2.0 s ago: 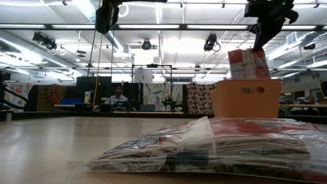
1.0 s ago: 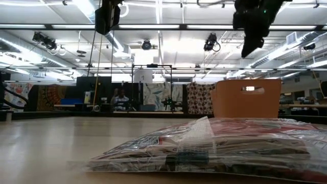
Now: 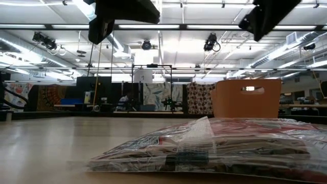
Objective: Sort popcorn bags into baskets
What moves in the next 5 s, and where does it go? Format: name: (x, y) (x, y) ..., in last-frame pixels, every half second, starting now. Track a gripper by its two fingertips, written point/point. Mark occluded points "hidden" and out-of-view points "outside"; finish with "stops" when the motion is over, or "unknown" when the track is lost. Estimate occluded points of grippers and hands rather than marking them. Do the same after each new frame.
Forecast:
red popcorn bag: (258, 123) (258, 123) (258, 123) (258, 123) (258, 123) (258, 123) (244, 121) (244, 119) (225, 97) (208, 75) (209, 55)
robot's left gripper: (159, 20)/(160, 17) (157, 25)/(162, 12) (157, 24)/(163, 11) (157, 24)/(163, 12) (157, 24)/(163, 12) (157, 24)/(163, 10) (157, 22)/(163, 8) (158, 22)/(163, 8) outside outside outside
robot's right gripper: (265, 34)/(257, 40) outside/(315, 89) (322, 107)/(297, 107) (316, 118)/(290, 113) (297, 127)/(276, 118) (287, 128)/(268, 119) (280, 132)/(273, 129) (264, 116)/(263, 115) (233, 71)/(233, 71) (213, 45)/(213, 45) (215, 31)/(215, 31)

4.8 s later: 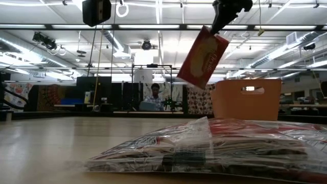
red popcorn bag: (203, 58) (217, 51) (231, 59) (239, 73) (245, 83) (248, 87) (248, 88) hidden hidden hidden hidden
robot's left gripper: outside outside (154, 2)/outside stops
robot's right gripper: (211, 35)/(211, 35) (222, 29)/(222, 29) (232, 37)/(232, 37) (240, 53)/(240, 53) (247, 65)/(247, 65) (248, 67)/(248, 67) (248, 66)/(248, 67) (242, 61)/(242, 64) (227, 47)/(225, 50) (224, 15)/(219, 21) outside

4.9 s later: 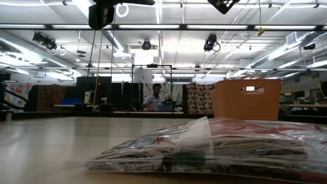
red popcorn bag: (217, 149) (217, 149) (217, 149) (217, 149) (217, 149) (192, 148) (105, 128) stops
red popcorn bag: hidden hidden hidden (313, 143) (313, 143) (310, 149) (217, 128) stops
red popcorn bag: (291, 129) (291, 129) (279, 128) (220, 123) (217, 122) stops
robot's left gripper: (154, 2)/outside (153, 1)/outside outside outside outside outside outside (99, 74)/(103, 64) (75, 99)/(68, 98) (91, 104)/(88, 103) (129, 95)/(130, 90)
robot's right gripper: outside outside (299, 94)/(282, 98) (239, 122)/(234, 120) (281, 62)/(268, 67) (275, 138)/(272, 138) (190, 97)/(190, 97) (221, 52)/(220, 54) (238, 52)/(237, 53) (241, 68)/(241, 69) (242, 91)/(241, 103)

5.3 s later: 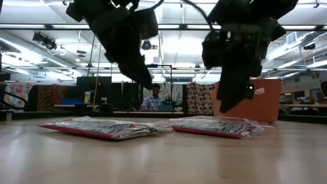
red popcorn bag: (105, 128) (109, 129) (114, 129) stops
red popcorn bag: (217, 128) (216, 128) (212, 124) (210, 108) (204, 74) (218, 61) (241, 73) (251, 86) hidden hidden hidden
red popcorn bag: (217, 122) (217, 122) (207, 122) (211, 122) (220, 122) stops
robot's left gripper: (153, 88)/(152, 82) (151, 126)/(153, 125) (151, 124)/(154, 120) (136, 80)/(137, 70) (140, 49)/(141, 35) stops
robot's right gripper: (217, 99)/(220, 111) (212, 120)/(216, 130) (210, 123)/(211, 124) (215, 103)/(215, 104) (206, 67)/(206, 68) (219, 53)/(220, 53) (246, 67)/(246, 67) (253, 85)/(256, 85) (245, 52)/(251, 53) (238, 40)/(244, 42) (241, 41)/(246, 42)

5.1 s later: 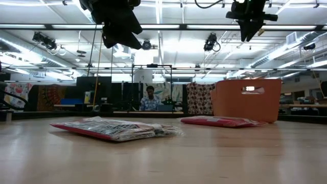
red popcorn bag: (116, 129) (116, 129) (116, 129) (116, 129) (116, 129) (116, 129) (116, 129) (116, 129) (116, 129) (118, 128) (122, 123)
robot's left gripper: (141, 47)/(142, 33) (153, 36)/(156, 21) (172, 5)/outside outside (111, 14)/outside (72, 41)/(68, 23) (65, 89)/(45, 89) (77, 108)/(51, 119) (78, 120)/(53, 134) (82, 125)/(65, 136) (72, 133)/(71, 134)
robot's right gripper: (243, 42)/(247, 42) (230, 36)/(234, 38) (219, 37)/(221, 41) (217, 34)/(219, 39) (224, 35)/(226, 41) (210, 37)/(212, 44) (209, 45)/(211, 52) (212, 46)/(214, 53) (211, 45)/(214, 53) (209, 41)/(211, 50) (210, 40)/(212, 49)

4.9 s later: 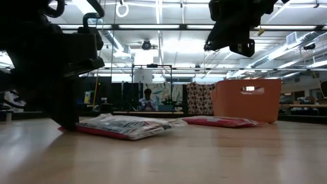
red popcorn bag: (123, 127) (120, 107) (124, 89) (134, 76) (137, 69) (147, 67) (178, 66) (210, 44) (230, 46) (242, 61) (252, 82)
robot's left gripper: (73, 134)/(71, 136) (68, 108)/(68, 108) (91, 70)/(91, 70) (108, 50)/(108, 50) (119, 33)/(119, 33) (127, 33)/(128, 28) (125, 29)/(127, 17) (126, 23)/(129, 12) stops
robot's right gripper: (209, 40)/(211, 49) (205, 20)/(204, 29) (185, 15)/(181, 29) (167, 27)/(162, 40) (165, 54)/(165, 56) (171, 64)/(171, 65) (198, 59)/(198, 60) (222, 36)/(222, 37) (239, 37)/(240, 38) (249, 57)/(251, 58) (256, 76)/(260, 77)

